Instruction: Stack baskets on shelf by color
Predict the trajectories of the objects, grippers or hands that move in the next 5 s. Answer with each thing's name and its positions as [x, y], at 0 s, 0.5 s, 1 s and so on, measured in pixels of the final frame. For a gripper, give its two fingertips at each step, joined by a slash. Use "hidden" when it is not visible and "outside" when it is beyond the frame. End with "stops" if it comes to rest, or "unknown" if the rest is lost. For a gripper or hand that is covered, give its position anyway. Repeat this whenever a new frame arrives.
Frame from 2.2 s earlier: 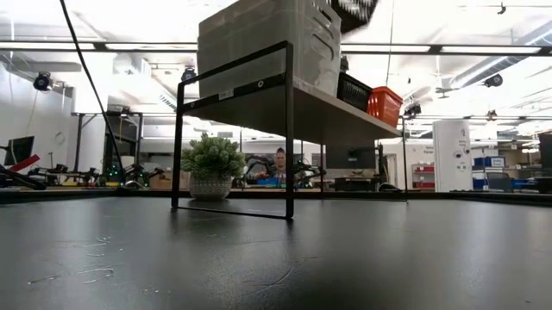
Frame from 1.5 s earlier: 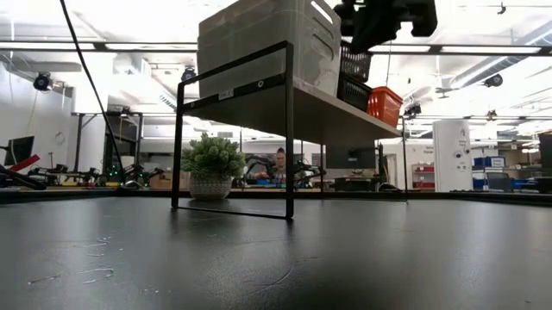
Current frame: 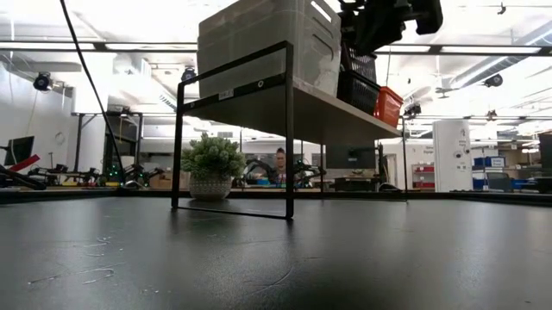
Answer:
black slotted plastic basket: [345, 71] [346, 72] [347, 74] [346, 80] [348, 90] stops
right gripper: [360, 54]/[355, 50] [366, 45]/[356, 35] [369, 41]/[356, 23] [360, 58]/[356, 29] [400, 48]/[384, 26] outside outside outside outside outside outside

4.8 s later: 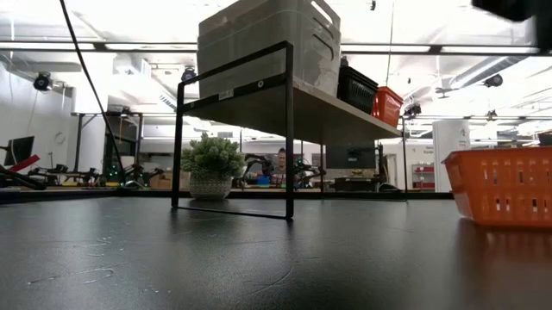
orange slotted plastic basket: [509, 186] [509, 186] [509, 186] [484, 140] [443, 63] [403, 8] [371, 44] [369, 62] [375, 77] [377, 87] [376, 93]
right gripper: outside outside outside outside outside outside [373, 46]/[371, 43] [379, 59]/[376, 56] [385, 75]/[383, 73] [389, 84]/[386, 81] [388, 85]/[381, 82]

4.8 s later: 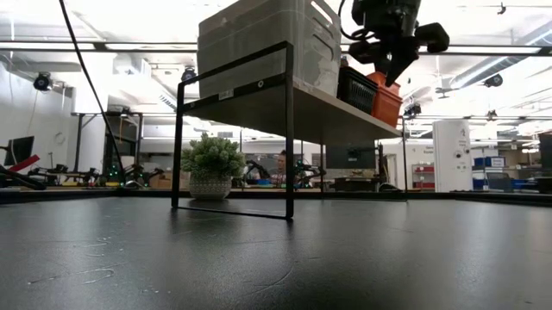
orange slotted plastic basket: [377, 91] [375, 96] [377, 100] stops
left gripper: outside outside outside outside outside [139, 22]/[138, 17] [141, 37]/[140, 32] [142, 79]/[142, 74] [139, 130]/[140, 125] [139, 163]/[140, 158] [140, 172]/[141, 168]
right gripper: [389, 86]/[386, 84] [386, 83]/[375, 79] [389, 42]/[381, 34] [403, 27]/[397, 15] [434, 53]/[431, 34] [458, 67]/[458, 35] [461, 44]/[461, 25] [449, 44]/[449, 40] [434, 71]/[434, 67] [431, 81]/[432, 76] [432, 80]/[433, 76]

